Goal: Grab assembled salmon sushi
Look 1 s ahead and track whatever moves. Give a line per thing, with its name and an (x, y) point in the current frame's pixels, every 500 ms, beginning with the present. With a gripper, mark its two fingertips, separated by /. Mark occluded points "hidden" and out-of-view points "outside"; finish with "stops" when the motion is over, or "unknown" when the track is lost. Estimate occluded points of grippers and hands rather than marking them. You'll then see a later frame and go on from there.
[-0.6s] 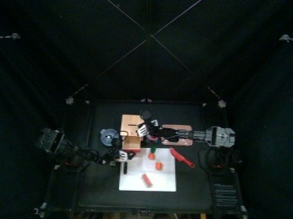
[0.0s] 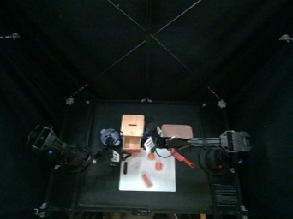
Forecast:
right gripper: (141, 142)/(143, 150) (148, 173)/(153, 181) (144, 178)/(150, 185)

